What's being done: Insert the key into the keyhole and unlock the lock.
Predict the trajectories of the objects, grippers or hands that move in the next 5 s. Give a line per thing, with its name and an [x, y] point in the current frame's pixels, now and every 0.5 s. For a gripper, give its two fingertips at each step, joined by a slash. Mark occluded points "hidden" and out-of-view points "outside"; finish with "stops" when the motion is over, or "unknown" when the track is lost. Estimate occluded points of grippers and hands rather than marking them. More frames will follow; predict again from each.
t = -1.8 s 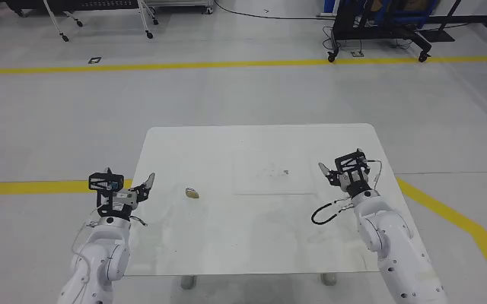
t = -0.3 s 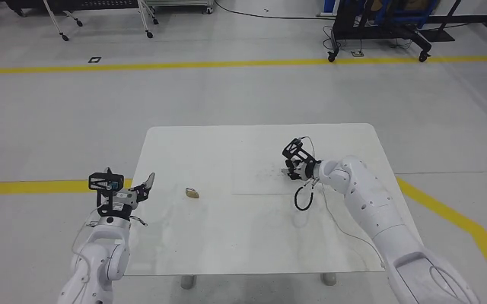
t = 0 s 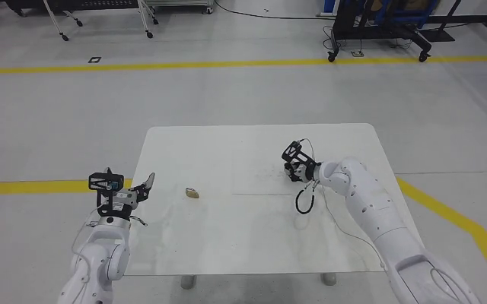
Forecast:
small silver key: [286, 172] hidden hidden hidden hidden hidden [266, 169] [260, 165] [255, 161] [252, 160] [250, 161]
robot's left gripper: [110, 169]/[158, 175] [110, 169]/[158, 175] [110, 169]/[158, 175] [109, 169]/[158, 175] [171, 140]/[215, 162] [196, 143]/[234, 166] [201, 139]/[239, 162] [230, 156]/[235, 158] [242, 158]/[247, 161] [247, 160]/[252, 162] [247, 159]/[250, 160]
robot's right gripper: [282, 171]/[284, 169] [285, 173]/[285, 173] [286, 176]/[286, 175] [286, 176]/[286, 175] [286, 176]/[286, 175] [265, 174]/[265, 174] [265, 165]/[265, 165] [259, 152]/[259, 152] [256, 152]/[256, 152] [252, 153]/[252, 153] [250, 154]/[250, 154]

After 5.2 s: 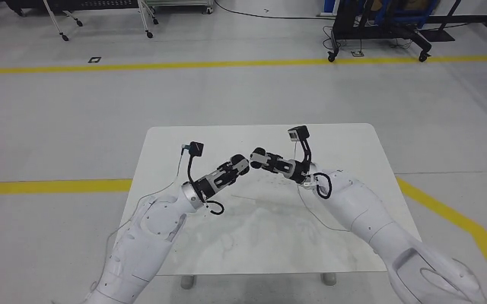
small silver key: [250, 162] [252, 167] [255, 172] [256, 183] [263, 184] [263, 179] [259, 176] [256, 173] [256, 176] [258, 180] [259, 179]
robot's left gripper: [248, 160]/[249, 160] [244, 157]/[244, 157] [251, 171]/[251, 172] [255, 179]/[255, 179] [254, 180]/[254, 180] [252, 174]/[254, 176] [247, 172]/[257, 183] [255, 175]/[255, 175] [254, 175]/[254, 175] [256, 179]/[256, 180] [256, 180]/[256, 180]
robot's right gripper: [251, 155]/[250, 155] [255, 155]/[251, 153] [262, 172]/[261, 167] [257, 185]/[256, 182] [261, 180]/[261, 179] [264, 172]/[264, 172] [257, 172]/[257, 172] [254, 172]/[254, 172] [260, 172]/[256, 168] [261, 180]/[259, 176] [259, 180]/[259, 180]

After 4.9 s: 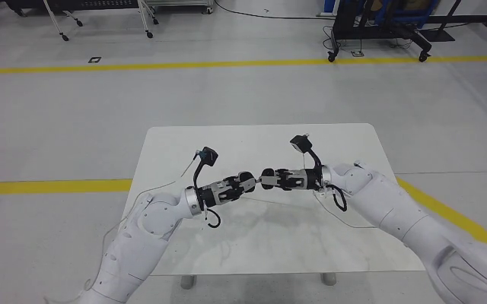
small silver key: [259, 180] [263, 174] [267, 166] [267, 166] [267, 166] [267, 166] [267, 166] [267, 166] [267, 166] [267, 166] [266, 159]
brass padlock: hidden hidden [192, 193] [192, 193] [192, 193] [192, 193] [192, 193] [192, 193] [195, 190] [200, 186] [210, 175]
robot's left gripper: [256, 180]/[256, 180] [248, 171]/[256, 178] [186, 160]/[212, 190] [177, 159]/[207, 192] [169, 166]/[185, 205] [185, 178]/[191, 205] [190, 190]/[192, 198] [191, 193]/[192, 195] [194, 193]/[195, 194] [203, 181]/[203, 181] [214, 181]/[214, 182]
robot's right gripper: [259, 180]/[259, 179] [264, 173]/[264, 173] [270, 165]/[270, 165] stops

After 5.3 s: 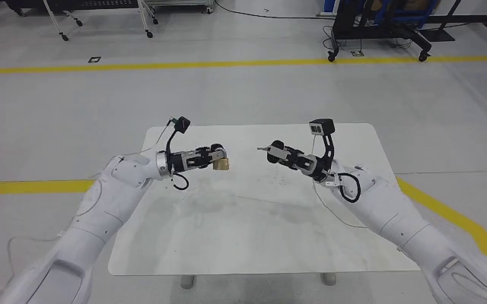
small silver key: [263, 149] [265, 144] [266, 140] [266, 147] [265, 158] [264, 168] [262, 173] [259, 177] stops
brass padlock: [221, 161] [230, 153] [239, 145] [242, 148] [243, 153] [245, 158] [247, 162] [248, 166] [249, 167] stops
robot's left gripper: [226, 153]/[226, 153] [231, 140]/[231, 140] [246, 141]/[246, 141] [246, 140]/[246, 139] [247, 158]/[247, 158] [249, 156]/[249, 156] [251, 162]/[251, 162] [253, 163]/[253, 162] [254, 165]/[254, 164] stops
robot's right gripper: [268, 149]/[268, 149] [266, 150]/[266, 150] [270, 140]/[270, 140] [271, 139]/[271, 139] [266, 153]/[266, 152] [267, 171]/[267, 171] [265, 170]/[266, 169] [259, 181]/[259, 180] stops

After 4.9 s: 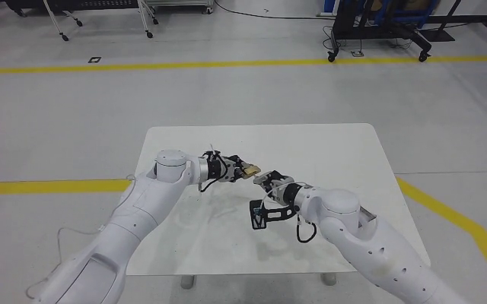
robot's right gripper: [257, 178]/[257, 178] [259, 177]/[259, 176] [259, 177]/[259, 176] [256, 177]/[256, 177] [259, 179]/[259, 179] [256, 181]/[256, 180] [256, 181]/[256, 180] [258, 182]/[258, 181] [256, 182]/[256, 181] [257, 179]/[257, 179] [261, 186]/[259, 159]

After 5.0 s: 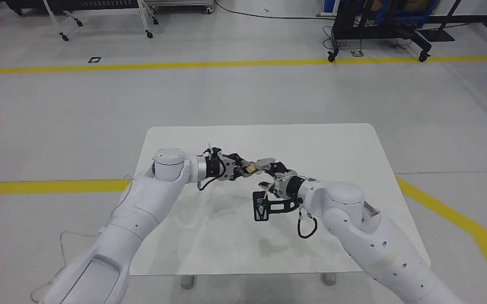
small silver key: [256, 171] [253, 148] [250, 150] [252, 149] [254, 148] [256, 147] [250, 153] [253, 167] [261, 180] [267, 183] [266, 184]
brass padlock: [250, 167] [247, 141] [244, 142] [245, 142] [246, 142] [247, 141] [246, 144] [250, 158] [258, 172] [265, 176] [264, 176]
robot's left gripper: [255, 166]/[255, 165] [248, 136]/[248, 136] [247, 136]/[247, 136] [248, 137]/[248, 137] [249, 138]/[249, 137] [248, 136]/[248, 136] [247, 135]/[247, 135] [251, 155]/[251, 155] [260, 165]/[261, 165] [258, 171]/[275, 165] [217, 118]/[239, 110]
robot's right gripper: [261, 186]/[259, 159] [257, 193]/[261, 150] [251, 161]/[254, 151] [246, 157]/[247, 153] [253, 149]/[253, 148] [254, 147]/[255, 147] [249, 160]/[269, 131] [297, 154]/[337, 116] [299, 153]/[339, 115] [299, 153]/[339, 115] [294, 155]/[333, 117]

